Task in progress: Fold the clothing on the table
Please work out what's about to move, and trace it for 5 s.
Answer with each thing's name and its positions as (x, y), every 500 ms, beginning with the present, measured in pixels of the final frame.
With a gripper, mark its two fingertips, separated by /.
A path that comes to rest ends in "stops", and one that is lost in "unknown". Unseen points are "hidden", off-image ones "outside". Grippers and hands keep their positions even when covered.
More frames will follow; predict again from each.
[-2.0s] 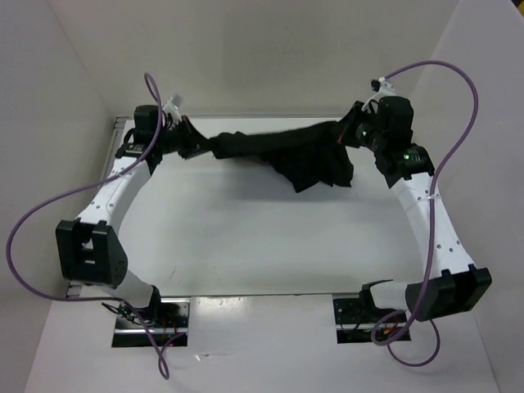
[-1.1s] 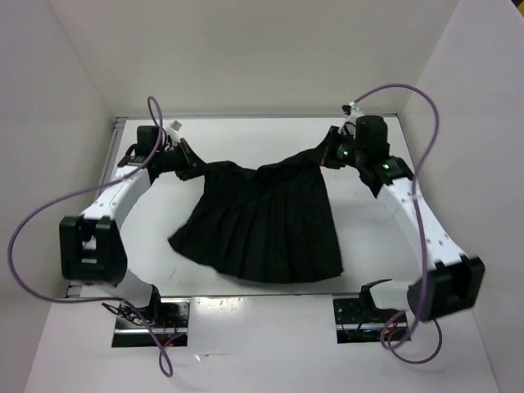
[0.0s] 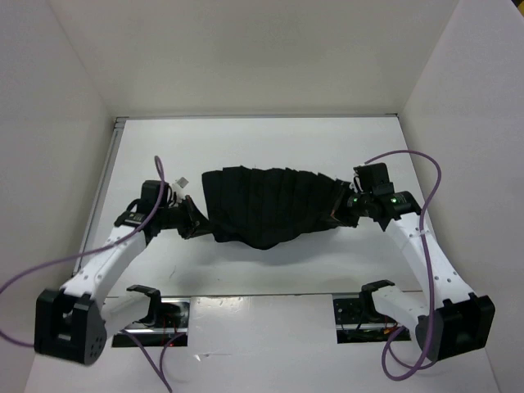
black pleated skirt: (269, 205) (274, 190) (279, 176) (267, 200) (262, 206) (257, 204) (253, 201) stops
robot's left gripper: (217, 229)/(217, 229) (218, 207)/(218, 207) (226, 177)/(226, 177) (215, 189)/(215, 189) (219, 192)/(219, 192) (212, 197)/(212, 197) (208, 229)/(208, 229) (209, 219)/(209, 219) (207, 207)/(210, 203) (193, 190)/(205, 172) (205, 213)/(206, 211)
robot's right gripper: (321, 219)/(321, 219) (327, 202)/(327, 202) (330, 193)/(330, 193) (334, 206)/(334, 206) (327, 194)/(327, 194) (326, 180)/(326, 180) (321, 190)/(321, 190) (312, 179)/(312, 179) (305, 170)/(306, 170) (311, 149)/(329, 158) (310, 185)/(328, 191)

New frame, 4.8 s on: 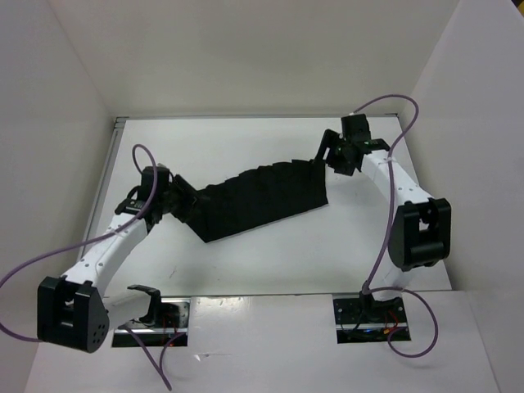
black pleated skirt: (258, 199) (253, 200) (248, 201) (244, 200) (247, 194) (251, 192) (261, 192) (262, 193) (260, 194) stops
robot's left gripper: (200, 209)/(208, 199) (206, 229)/(208, 227) (218, 203)/(221, 201) (221, 206)/(222, 205) (227, 190)/(229, 189) (252, 213)/(252, 213) (262, 212)/(262, 212) (280, 213)/(280, 213) (233, 184)/(233, 184) (214, 212)/(214, 212) (224, 213)/(224, 213)
robot's right gripper: (315, 162)/(334, 170) (306, 191)/(323, 197) (301, 205)/(301, 205) (296, 215)/(296, 215) (296, 212)/(296, 212) (299, 208)/(299, 208) (304, 207)/(304, 207) (309, 190)/(309, 190) (309, 186)/(309, 186) (291, 183)/(291, 183) (255, 188)/(255, 188)

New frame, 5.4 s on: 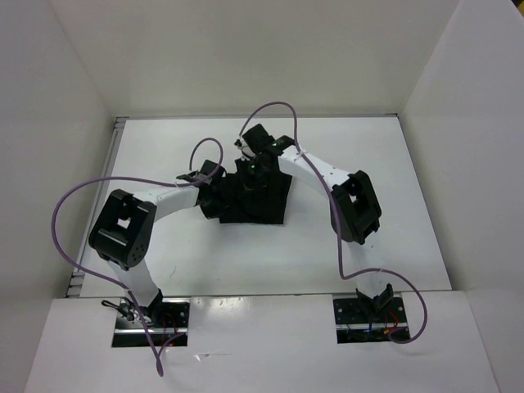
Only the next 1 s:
robot's left gripper: (223, 215)/(223, 215) (209, 187)/(209, 187) (235, 195)/(235, 195)
robot's right gripper: (239, 197)/(239, 197) (229, 171)/(242, 170) (263, 158)/(278, 159)

